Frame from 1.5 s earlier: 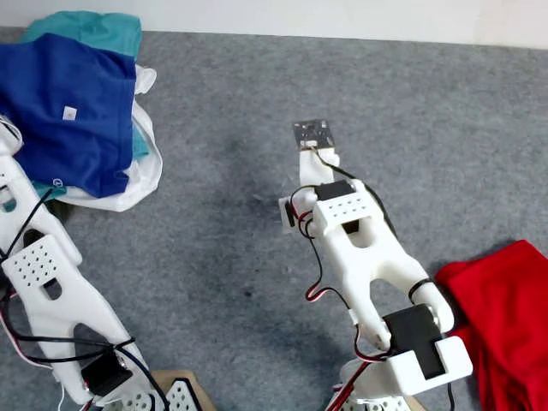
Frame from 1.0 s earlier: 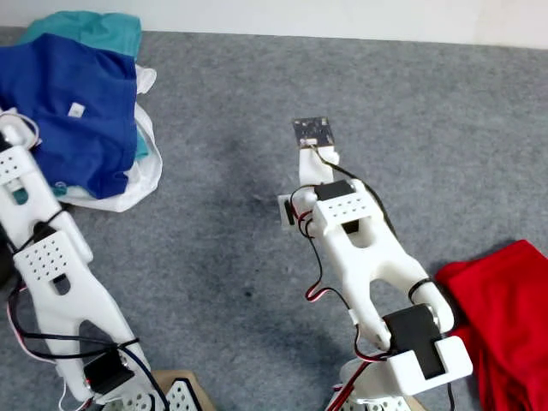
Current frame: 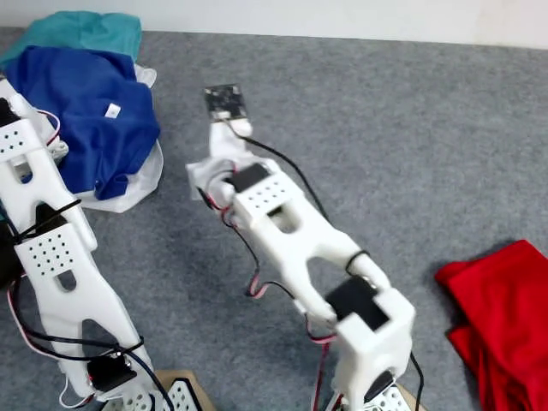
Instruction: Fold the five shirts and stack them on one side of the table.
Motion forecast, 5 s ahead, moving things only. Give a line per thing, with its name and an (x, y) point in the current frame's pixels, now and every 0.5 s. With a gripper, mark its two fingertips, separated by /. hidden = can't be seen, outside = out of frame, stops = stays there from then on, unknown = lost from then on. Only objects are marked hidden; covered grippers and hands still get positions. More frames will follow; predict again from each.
blue T-shirt: (79, 120) (79, 134) (79, 149) (79, 158) (79, 158) (86, 157) (97, 156) (101, 160) (101, 164) stops
left gripper: (32, 140)/(27, 145) (33, 164)/(27, 169) (34, 188)/(28, 193) (33, 203)/(27, 207) (30, 204)/(24, 208) (48, 198)/(42, 202) (70, 185)/(64, 188) (84, 175)/(70, 181) (67, 178)/(50, 187) (2, 193)/(0, 204) outside
right gripper: (214, 171)/(237, 165) (195, 166)/(216, 160) (176, 160)/(196, 154) (166, 156)/(183, 151) (172, 155)/(181, 153) (206, 148)/(213, 146) (291, 140)/(299, 140) (324, 140)/(334, 141) (313, 142)/(328, 142) stops

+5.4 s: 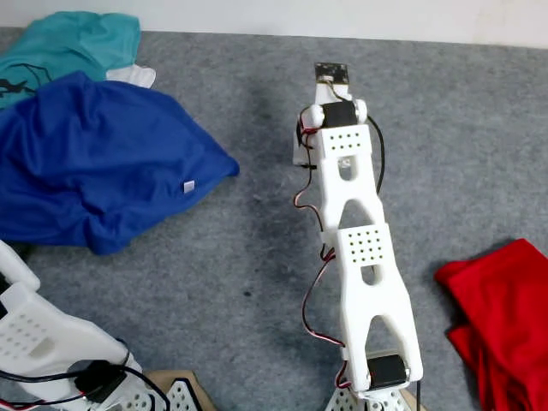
blue T-shirt: (100, 164) (100, 164) (100, 164) (100, 164) (99, 166) (97, 167) (93, 167) (91, 168) (92, 168) (119, 163) (171, 147)
left gripper: outside outside outside (5, 187)/(0, 192) outside outside outside outside outside outside (60, 123)/(53, 128)
right gripper: (312, 142)/(330, 142) (312, 142)/(330, 142) (304, 141)/(323, 141) (297, 140)/(316, 140) (263, 142)/(284, 143) (223, 159)/(245, 158) (197, 171)/(217, 167) (194, 178)/(206, 175) (202, 177)/(210, 175) (256, 158)/(263, 158) (341, 124)/(348, 125)

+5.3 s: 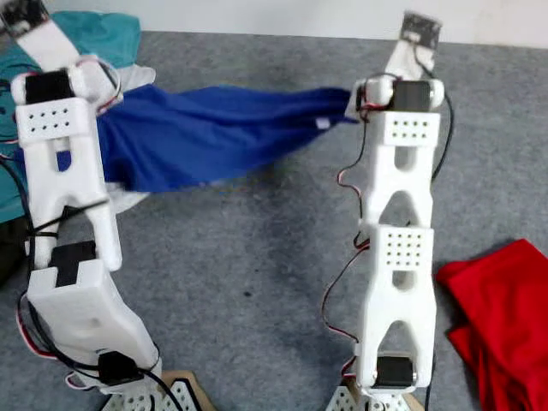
blue T-shirt: (193, 135) (208, 123) (223, 111) (215, 148) (206, 157) (206, 146) (221, 151) (222, 154) (220, 158) stops
left gripper: (96, 98)/(88, 102) outside outside outside (29, 1)/(23, 6) (76, 5)/(63, 15) (103, 8)/(79, 32) (79, 8)/(53, 33) (59, 14)/(34, 38) (62, 31)/(39, 56) (64, 50)/(40, 71)
right gripper: (368, 105)/(375, 107) (411, 61)/(422, 62) (455, 18)/(469, 18) (468, 27)/(490, 28) (437, 79)/(455, 78) (398, 108)/(407, 108) (377, 99)/(385, 99) (375, 94)/(384, 94) (374, 100)/(383, 101) (365, 111)/(374, 111) (354, 101)/(364, 102)

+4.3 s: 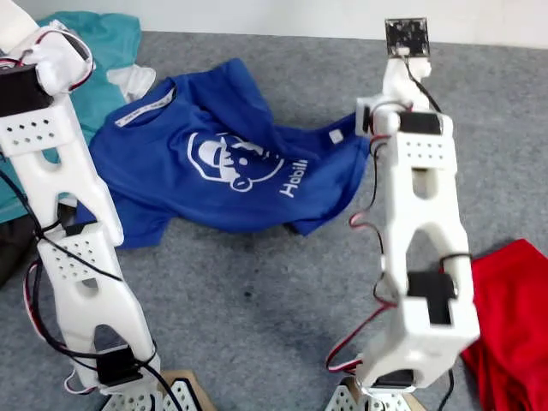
left gripper: (62, 24)/(39, 50) (64, 43)/(40, 65) (66, 62)/(41, 81) (67, 81)/(41, 97) (67, 101)/(39, 115) (77, 138)/(50, 151) (94, 186)/(69, 199) (104, 215)/(82, 228) (102, 217)/(86, 227) (100, 219)/(89, 226) (99, 219)/(90, 226)
right gripper: (369, 115)/(378, 115) (358, 105)/(368, 106) (347, 95)/(358, 97) (339, 102)/(354, 104) (335, 136)/(359, 134) (325, 169)/(351, 166) (310, 202)/(334, 200) (302, 223)/(322, 221) (305, 225)/(320, 223) (308, 227)/(317, 226) (317, 223)/(324, 222)

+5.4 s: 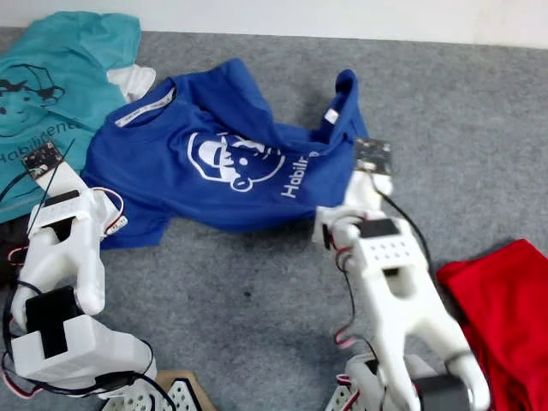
blue T-shirt: (221, 158) (226, 165) (227, 168) (228, 170) (229, 171) (229, 171) (229, 171) (227, 173) (228, 175) stops
left gripper: (99, 219)/(90, 226) (99, 219)/(90, 226) (93, 222)/(78, 232) (87, 225)/(66, 238) (83, 226)/(58, 241) (80, 225)/(58, 238) (86, 222)/(68, 231) (87, 237)/(72, 242) (90, 244)/(77, 250) (93, 249)/(83, 255) (93, 249)/(85, 254)
right gripper: (337, 216)/(343, 217) (369, 235)/(376, 236) (369, 245)/(377, 247) (369, 256)/(379, 257) (369, 262)/(380, 263) (368, 262)/(382, 263) (368, 262)/(383, 263) (367, 263)/(385, 264) (358, 262)/(378, 262) (348, 261)/(369, 259) (339, 258)/(359, 256)

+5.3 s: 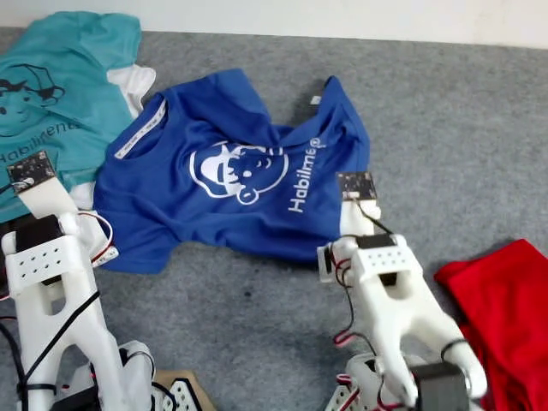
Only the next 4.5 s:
blue T-shirt: (230, 179) (230, 179) (230, 182) (233, 195) (232, 195) (230, 190) (232, 181) (235, 171) (248, 170) (259, 161)
left gripper: (91, 244)/(84, 249) (91, 244)/(84, 249) (85, 239)/(78, 244) (65, 237)/(58, 242) (52, 227)/(45, 232) (53, 209)/(46, 214) (63, 186)/(57, 191) (75, 163)/(68, 168) (124, 107)/(117, 112) (163, 94)/(155, 98)
right gripper: (336, 254)/(353, 253) (338, 250)/(345, 249) (349, 263)/(356, 260) (376, 289)/(383, 285) (388, 283)/(395, 280) (390, 273)/(396, 270) (388, 243)/(395, 240) (386, 207)/(393, 205) (396, 158)/(402, 158) (391, 134)/(398, 134)

